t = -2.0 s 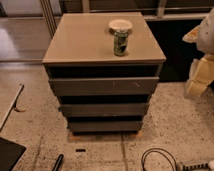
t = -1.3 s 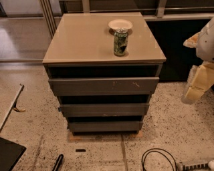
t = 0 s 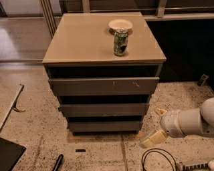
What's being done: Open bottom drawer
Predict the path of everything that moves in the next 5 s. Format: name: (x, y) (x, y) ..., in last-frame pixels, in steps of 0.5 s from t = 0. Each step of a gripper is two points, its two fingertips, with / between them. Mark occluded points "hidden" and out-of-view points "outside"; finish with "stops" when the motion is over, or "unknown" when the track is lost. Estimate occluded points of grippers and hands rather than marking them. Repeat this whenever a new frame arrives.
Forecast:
robot gripper: (155, 110)/(141, 146) (149, 109)/(132, 141) (146, 110)/(130, 141) (148, 120)/(132, 146) (145, 126)/(130, 148) (139, 131)/(125, 148) (131, 130)/(121, 146) (134, 127)/(121, 143) (133, 124)/(120, 140) (130, 121)/(118, 135) (124, 119)/(118, 125)

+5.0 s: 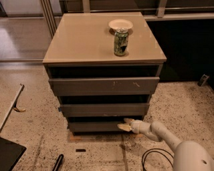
robot gripper: (124, 119)/(118, 125) (123, 117)/(119, 120) (123, 117)/(120, 118) (124, 117)/(121, 118) (125, 117)/(122, 118) (126, 117)/(123, 119) (126, 118)/(123, 120) (125, 118)/(122, 120) (123, 120)/(120, 121) stops

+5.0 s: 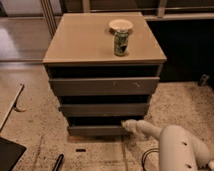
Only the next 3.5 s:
gray drawer: (105, 127) (105, 128) (105, 130) (105, 131) (105, 133) stops
robot gripper: (124, 121)/(121, 122) (125, 122)/(123, 124) (127, 125)/(124, 126) (132, 128)/(129, 131) (135, 131)/(133, 135) (137, 134)/(135, 137) stops

